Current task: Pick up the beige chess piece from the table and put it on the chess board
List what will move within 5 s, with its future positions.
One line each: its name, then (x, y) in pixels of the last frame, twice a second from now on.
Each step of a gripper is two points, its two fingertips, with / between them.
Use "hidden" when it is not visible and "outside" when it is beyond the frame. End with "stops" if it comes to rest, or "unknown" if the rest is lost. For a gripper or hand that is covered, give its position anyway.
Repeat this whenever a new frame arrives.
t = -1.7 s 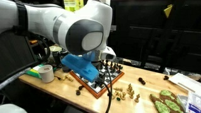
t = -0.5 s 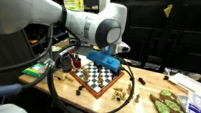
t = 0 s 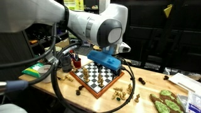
gripper: (113, 79)/(100, 73) (118, 78)/(106, 73) (127, 76)/(115, 72) (129, 76)/(117, 72) (130, 80)/(118, 76) (135, 83)/(123, 79) (136, 84)/(125, 80) (137, 86)/(126, 81) (138, 86)/(127, 81) (135, 87)/(124, 83) (132, 89)/(122, 84)

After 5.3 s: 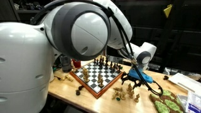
beige chess pawn: (129, 87) (128, 87) (128, 87) (126, 83) (121, 81) (116, 79) (113, 78) (113, 78) (109, 78) (107, 78) (105, 77)
beige chess piece: (101, 83) (101, 83) (101, 83) (101, 83) (101, 83) (101, 83) (101, 83) (101, 83) (101, 83) (99, 84) (96, 85)
gripper: (132, 89)/(122, 85) (129, 88)/(124, 87) (129, 88)/(126, 87) (127, 84)/(124, 83) (121, 82)/(119, 81) (116, 81)/(113, 80) (113, 80)/(110, 79) (113, 80)/(110, 79) (111, 80)/(108, 80) (105, 79)/(102, 78) (102, 78)/(99, 78)

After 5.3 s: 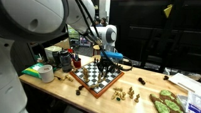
beige chess pawn: (104, 76) (105, 76) (104, 75) (100, 72) (98, 68) (97, 67) (97, 69) (97, 72) (96, 75) (95, 78) (94, 79)
gripper: (105, 78)/(102, 77) (106, 76)/(103, 76) (105, 77)/(102, 77) (101, 73)/(98, 73) (99, 69)/(96, 70) (98, 67)/(95, 67) (98, 71)/(95, 71) (97, 72)/(95, 72) (98, 74)/(95, 74) (96, 76)/(94, 76) (95, 78)/(93, 78)

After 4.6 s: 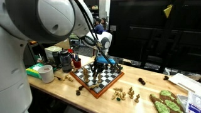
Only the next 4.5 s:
gripper: (96, 77)/(93, 76) (95, 78)/(93, 78) (95, 79)/(93, 79) (98, 79)/(90, 78) (98, 79)/(90, 78) (99, 79)/(89, 78) (99, 78)/(90, 77) (102, 76)/(93, 75) (104, 70)/(95, 70) (106, 62)/(96, 62)

